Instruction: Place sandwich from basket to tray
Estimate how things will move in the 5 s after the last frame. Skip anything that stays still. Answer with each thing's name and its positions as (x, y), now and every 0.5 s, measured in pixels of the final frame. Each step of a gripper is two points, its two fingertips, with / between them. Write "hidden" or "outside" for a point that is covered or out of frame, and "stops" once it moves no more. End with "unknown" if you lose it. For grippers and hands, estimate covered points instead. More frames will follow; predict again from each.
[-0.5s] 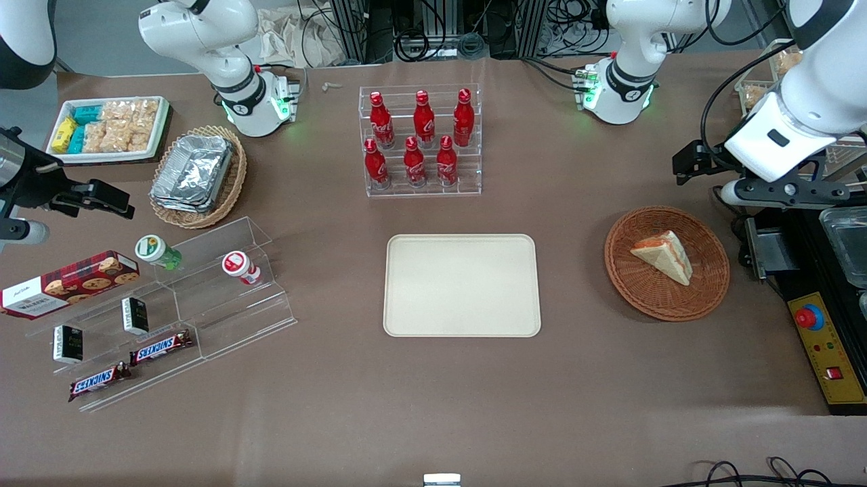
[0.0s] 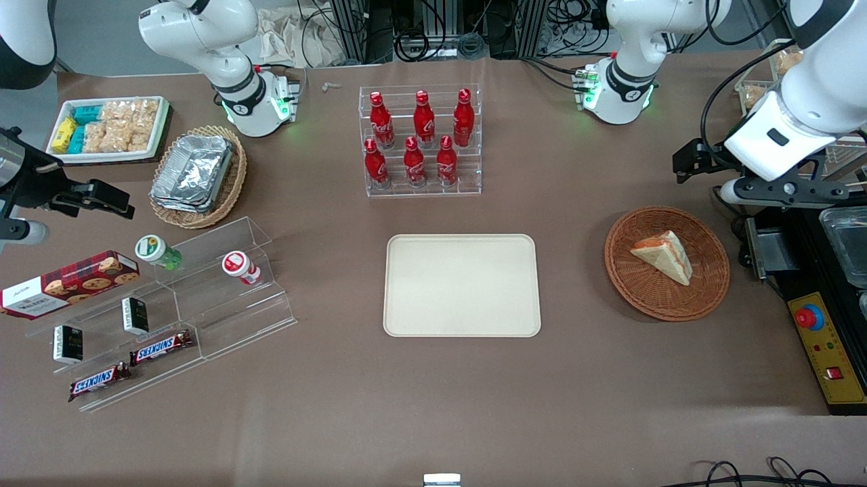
triangular sandwich: (664, 256) (664, 256) (664, 256) (664, 256) (664, 256) (664, 256) (664, 256) (665, 257) (656, 253) (640, 244) (593, 246)
gripper: (679, 179)/(736, 182) (688, 176)/(744, 174) (722, 181)/(773, 164) (714, 208)/(749, 180) (694, 238)/(719, 209) (668, 260)/(688, 231) (657, 259)/(677, 230) (655, 257)/(669, 237) (662, 250)/(670, 240) (640, 237)/(647, 231) (584, 225)/(594, 222)

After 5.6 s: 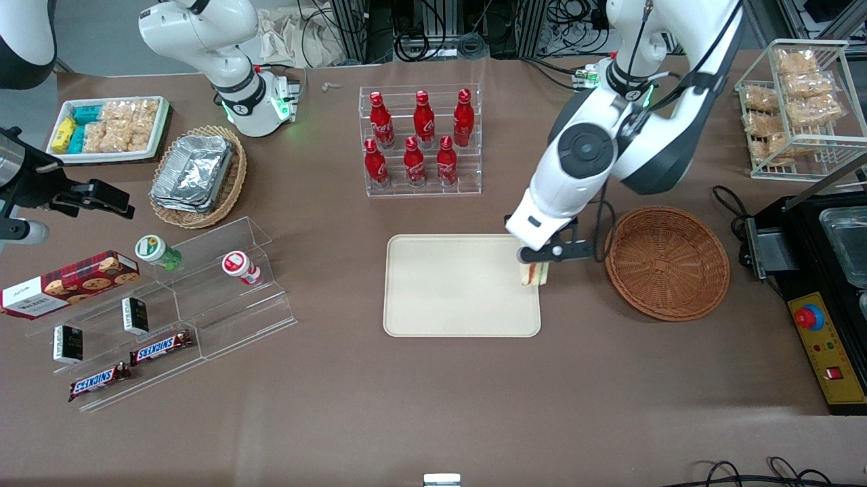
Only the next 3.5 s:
triangular sandwich: (534, 260) (511, 277) (512, 287) stops
gripper: (528, 235)/(537, 234) (508, 259)/(516, 259) (510, 274)/(518, 274) (505, 275)/(522, 276) (506, 268)/(545, 267) (544, 248)/(590, 245) (614, 228)/(666, 226) (704, 198)/(759, 197)

